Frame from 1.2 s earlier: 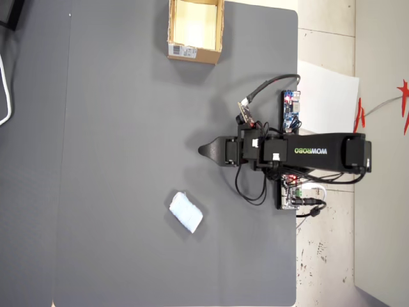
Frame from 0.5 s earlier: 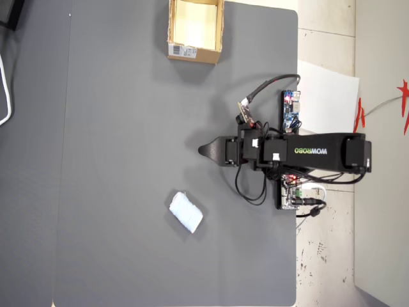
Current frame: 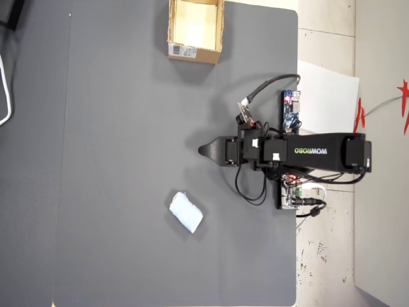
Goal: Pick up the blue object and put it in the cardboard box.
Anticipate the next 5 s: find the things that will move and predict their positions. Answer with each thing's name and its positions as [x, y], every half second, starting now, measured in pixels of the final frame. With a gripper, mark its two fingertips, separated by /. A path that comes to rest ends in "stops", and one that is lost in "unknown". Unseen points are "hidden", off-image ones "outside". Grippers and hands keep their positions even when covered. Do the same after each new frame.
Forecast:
light blue yarn spool: [186, 212] [186, 212] [186, 212] [186, 212] [186, 212] [186, 212] [186, 212] [186, 212] [186, 212] [186, 212] [183, 203]
black robot gripper: [199, 150]/[202, 151] [199, 150]/[202, 151] [199, 150]/[202, 151] [199, 150]/[202, 151] [199, 150]/[202, 151] [195, 163]/[201, 162] [190, 185]/[199, 181] [184, 206]/[197, 199] [183, 221]/[196, 205] [181, 223]/[194, 207] [177, 214]/[190, 197]

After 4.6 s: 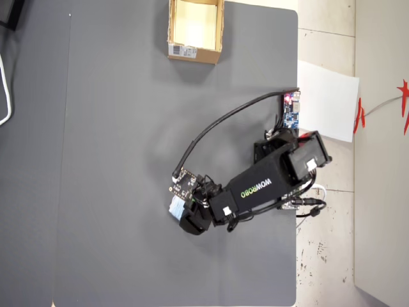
light blue yarn spool: [186, 212] [182, 200] [193, 164] [204, 129] [197, 90] [192, 42] [191, 16] [191, 11] [190, 10] stops
black robot gripper: [181, 223]/[194, 207] [176, 212]/[189, 195] [186, 168]/[198, 165] [196, 124]/[207, 135] [193, 77]/[200, 101] [192, 25]/[192, 54] [195, 2]/[191, 32] [198, 0]/[192, 29] [199, 40]/[196, 59] [200, 79]/[200, 89] [200, 114]/[203, 116]

